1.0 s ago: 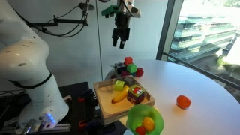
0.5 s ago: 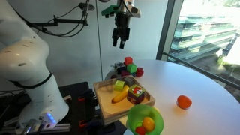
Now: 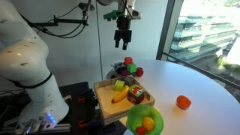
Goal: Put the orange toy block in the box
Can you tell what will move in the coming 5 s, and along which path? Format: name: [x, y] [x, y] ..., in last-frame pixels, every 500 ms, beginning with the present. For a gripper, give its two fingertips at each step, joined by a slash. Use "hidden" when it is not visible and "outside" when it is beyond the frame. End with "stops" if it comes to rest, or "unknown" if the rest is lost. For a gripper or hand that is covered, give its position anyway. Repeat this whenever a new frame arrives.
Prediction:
orange toy block: [128, 61] [128, 61] [128, 61] [128, 61] [128, 61] [128, 61] [128, 61] [129, 59] [129, 57] [130, 55] [130, 59]
gripper: [124, 50]/[117, 48] [129, 51]/[122, 49] [132, 52]/[126, 49] [131, 54]/[126, 51] [132, 57]/[127, 54] [131, 58]/[127, 54] [130, 60]/[126, 57] [131, 62]/[128, 59] [131, 60]/[129, 58] [132, 55]/[130, 54] [132, 55]/[130, 54]

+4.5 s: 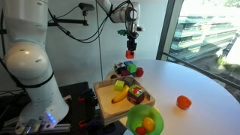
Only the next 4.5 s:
orange toy block: [130, 55] [130, 58] [130, 62] [129, 71] [127, 80] [134, 85] stops
gripper: [132, 55]/[130, 54] [132, 55]/[130, 54] [132, 62]/[130, 61] [132, 68]/[130, 67] [132, 72]/[130, 71] [134, 68]/[130, 66] [133, 63]/[129, 62] [135, 53]/[131, 52] [134, 47]/[129, 44] [127, 44]/[122, 41]

